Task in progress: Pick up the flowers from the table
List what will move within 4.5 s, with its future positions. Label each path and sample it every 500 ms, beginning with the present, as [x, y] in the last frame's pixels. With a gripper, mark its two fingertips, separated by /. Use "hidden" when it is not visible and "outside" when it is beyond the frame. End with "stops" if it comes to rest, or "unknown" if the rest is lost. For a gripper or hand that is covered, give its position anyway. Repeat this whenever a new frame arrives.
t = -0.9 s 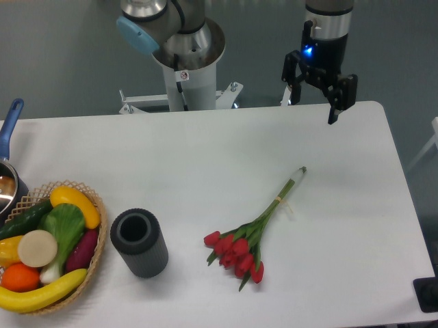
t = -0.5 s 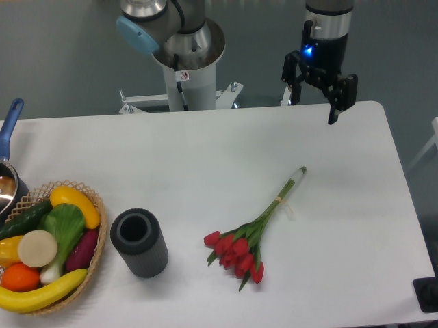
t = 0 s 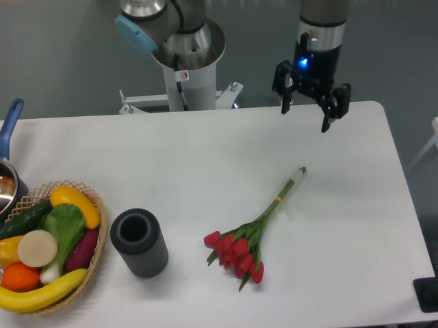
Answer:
bouquet of red tulips: [253, 231] [253, 231] [253, 231] [253, 231] [253, 231] [253, 231] [253, 231] [255, 232] [260, 226] [249, 215]
gripper: [326, 126]/[288, 110] [293, 175]/[258, 156] [284, 205]/[251, 185] [280, 218]/[250, 198] [283, 224]/[253, 204] [275, 226]/[252, 210] [270, 223]/[258, 215] [268, 222]/[262, 218] [276, 214]/[270, 211] [260, 206]/[252, 202]

